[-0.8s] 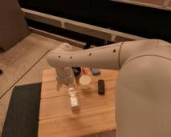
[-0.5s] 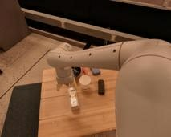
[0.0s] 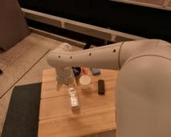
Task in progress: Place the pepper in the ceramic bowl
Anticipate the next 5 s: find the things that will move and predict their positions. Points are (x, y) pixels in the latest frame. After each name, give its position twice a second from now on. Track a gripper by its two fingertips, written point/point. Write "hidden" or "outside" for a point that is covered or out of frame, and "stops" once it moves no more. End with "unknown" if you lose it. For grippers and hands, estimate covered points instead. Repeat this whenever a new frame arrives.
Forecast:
robot's right gripper: (59, 90)/(76, 89) (59, 90)/(76, 89) (59, 90)/(76, 88) (61, 83)/(77, 80) (61, 71)/(77, 68) (61, 69)/(77, 66) (70, 65)/(85, 63) (81, 62)/(95, 63) (84, 63)/(97, 64) (85, 64)/(98, 64) (88, 65)/(101, 65)

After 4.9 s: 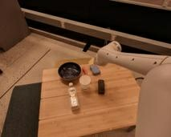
red pepper: (84, 70) (84, 70) (84, 70) (85, 70) (85, 70) (85, 70) (85, 70) (85, 70) (86, 70) (85, 62) (78, 57)
robot's right gripper: (88, 65)/(102, 65) (85, 68)/(97, 68) (85, 72)/(97, 71) (84, 74)/(96, 73) (81, 73)/(93, 71) (81, 74)/(92, 72) (81, 77)/(92, 75) (85, 76)/(90, 75) (87, 72)/(87, 72) (87, 61)/(88, 61) (76, 62)/(77, 62)

